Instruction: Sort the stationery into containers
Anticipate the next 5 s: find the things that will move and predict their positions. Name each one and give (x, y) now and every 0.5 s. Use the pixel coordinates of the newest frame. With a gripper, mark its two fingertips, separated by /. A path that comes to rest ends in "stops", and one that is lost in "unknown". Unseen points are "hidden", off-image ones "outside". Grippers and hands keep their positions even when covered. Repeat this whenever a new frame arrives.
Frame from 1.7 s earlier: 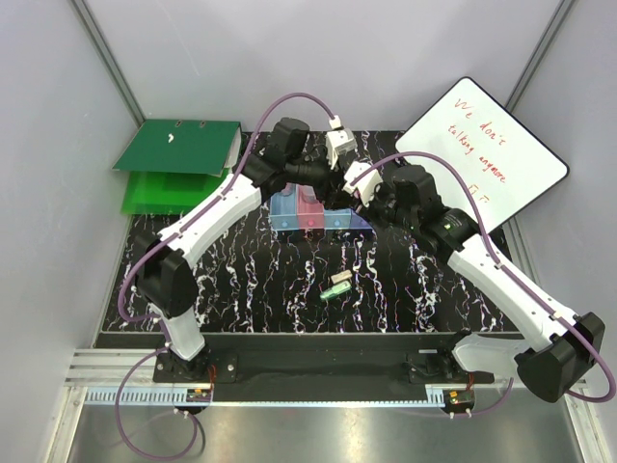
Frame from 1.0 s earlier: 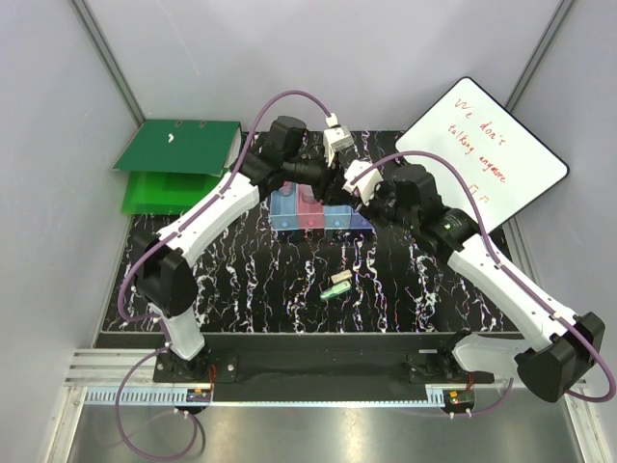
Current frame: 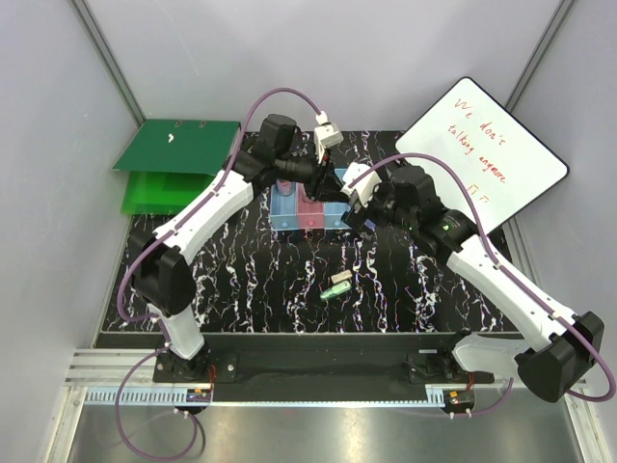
robot's left gripper: (346, 192)/(348, 198) (310, 188)/(314, 196) (303, 196)/(305, 204) (305, 202)/(306, 210) (310, 199)/(310, 207) (311, 196)/(311, 215) (315, 183)/(316, 204) (299, 176)/(310, 201) (269, 194)/(287, 225) (262, 194)/(280, 227) (258, 195)/(276, 228)
robot's right gripper: (351, 218)/(369, 186) (355, 223)/(374, 191) (356, 224)/(375, 193) (356, 224)/(375, 193) (356, 224)/(375, 193) (357, 224)/(375, 193) (357, 225)/(375, 194) (364, 241)/(376, 208) (374, 277)/(372, 245) (362, 280)/(355, 253) (344, 273)/(336, 247)

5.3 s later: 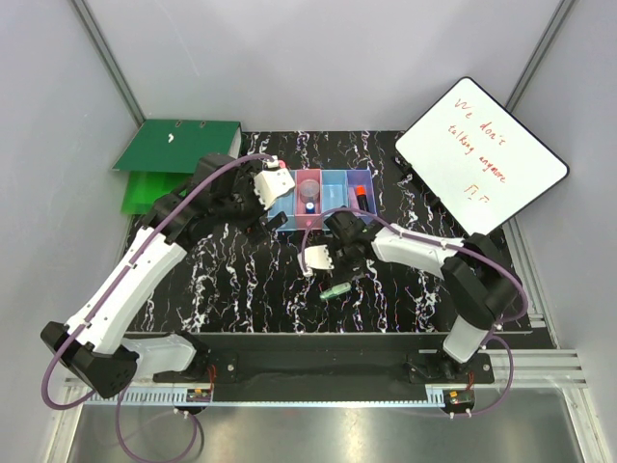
robot's right gripper: (346, 275)/(337, 249) (342, 283)/(333, 258) (339, 282)/(331, 260) (336, 280)/(334, 274) (335, 273)/(335, 273) (337, 275)/(336, 271) (338, 280)/(335, 269) (334, 274)/(332, 265) (333, 270)/(333, 270) (333, 269)/(333, 269) (344, 276)/(341, 260)

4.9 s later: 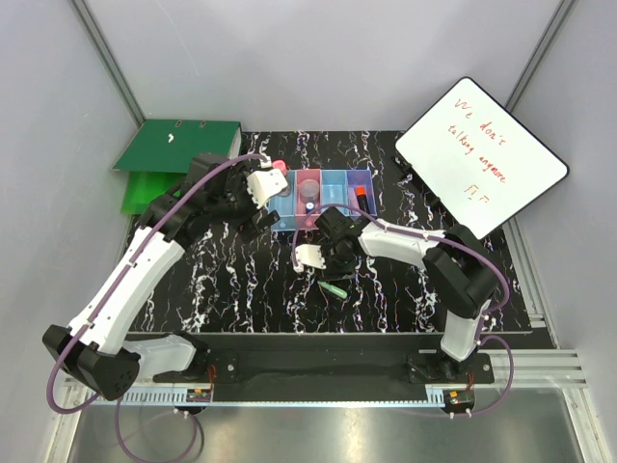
robot's left gripper: (249, 191)/(268, 224) (249, 188)/(268, 221) (249, 186)/(268, 219) (250, 186)/(268, 219) (248, 192)/(268, 223) (255, 195)/(275, 223) (257, 193)/(277, 222) (252, 191)/(272, 218) (249, 184)/(269, 212) stops
robot's right gripper: (340, 278)/(337, 262) (347, 273)/(344, 258) (345, 275)/(342, 259) (342, 269)/(342, 269) (345, 262)/(345, 262) (346, 250)/(346, 248) (337, 254)/(335, 241) (335, 249)/(332, 233) (328, 248)/(327, 243) (336, 263)/(335, 260) (338, 262)/(335, 252)

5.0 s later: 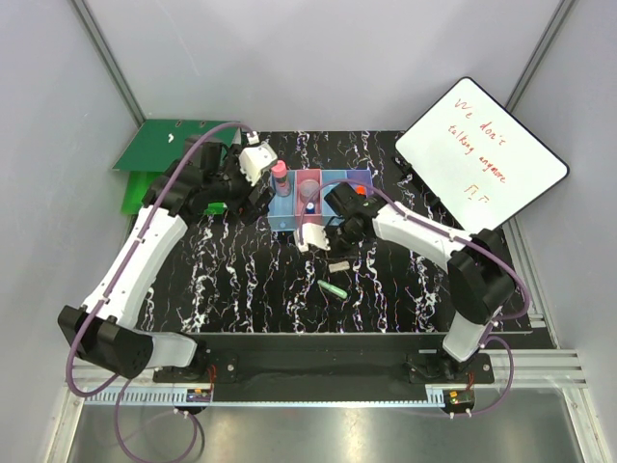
beige eraser: (338, 266) (338, 266) (338, 266) (338, 265) (337, 252) hidden hidden hidden hidden hidden hidden
robot's left gripper: (248, 181)/(268, 209) (246, 183)/(267, 211) (246, 183)/(267, 211) (245, 180)/(266, 208) (246, 184)/(267, 211) (270, 202)/(288, 221) (304, 193)/(313, 201) (329, 196)/(334, 201) (339, 189)/(342, 195) (343, 193)/(345, 196) (345, 193)/(346, 194)
robot's right gripper: (337, 261)/(335, 253) (343, 270)/(338, 252) (343, 273)/(339, 258) (341, 264)/(341, 264) (342, 252)/(342, 252) (346, 235)/(346, 235) (350, 210)/(350, 210) (349, 204)/(349, 204) (350, 198)/(350, 198) (350, 192)/(350, 192) (350, 189)/(350, 189)

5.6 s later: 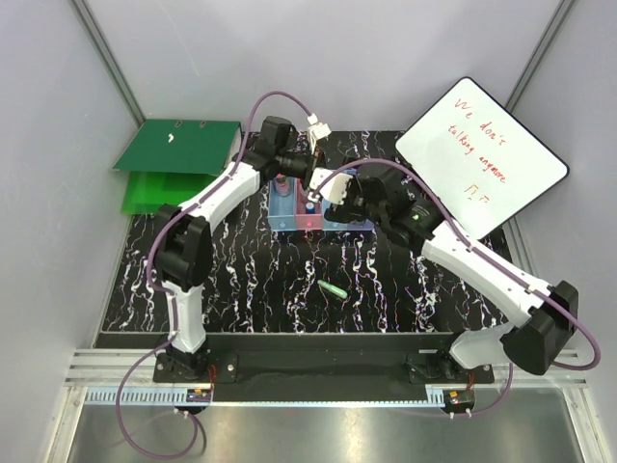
green highlighter: (333, 289) (333, 289) (333, 289) (333, 289) (333, 289) (333, 289) (333, 289) (333, 289) (333, 289) (333, 286) (336, 270)
robot's left gripper: (341, 192)/(342, 193) (326, 188)/(327, 190) (325, 195)/(326, 197) (326, 181)/(333, 206) (314, 167)/(329, 192) (285, 229)/(288, 260) (325, 255)/(312, 281) (334, 276)/(322, 296) (328, 279)/(320, 297) (326, 282)/(324, 288) (324, 272)/(324, 273)
robot's right gripper: (348, 201)/(360, 168) (363, 192)/(382, 160) (365, 194)/(384, 162) (366, 196)/(384, 164) (373, 206)/(392, 175) (382, 272)/(388, 241) (404, 256)/(414, 224) (405, 220)/(419, 187) (407, 209)/(422, 176) (407, 204)/(424, 171) (415, 198)/(434, 165)

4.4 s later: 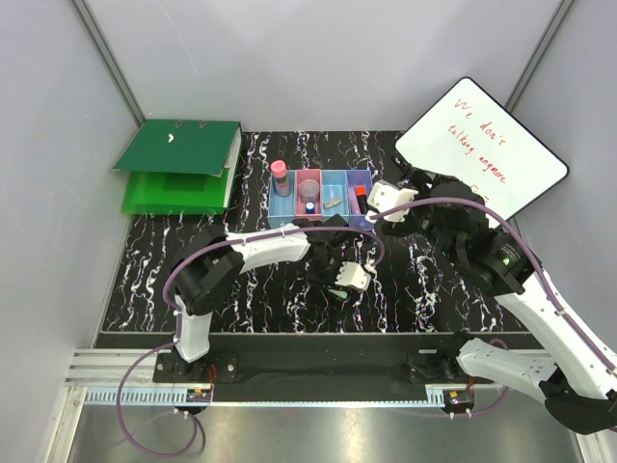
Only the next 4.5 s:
green highlighter: (333, 289) (336, 273) hidden hidden hidden hidden hidden hidden (337, 206) (337, 206)
robot's left gripper: (328, 280)/(324, 289) (324, 280)/(324, 281) (318, 217)/(317, 219) (323, 184)/(321, 185) (328, 182)/(327, 183) (329, 192)/(327, 193) (336, 195)/(328, 201) (351, 174)/(338, 185) (308, 119)/(313, 157) (205, 201)/(240, 225)
robot's right gripper: (407, 204)/(424, 171) (412, 199)/(430, 167) (423, 199)/(443, 167) (425, 196)/(446, 165) (427, 194)/(449, 163) (430, 193)/(453, 162) (434, 193)/(458, 163) (433, 196)/(457, 166) (431, 199)/(460, 167) (414, 228)/(446, 200)

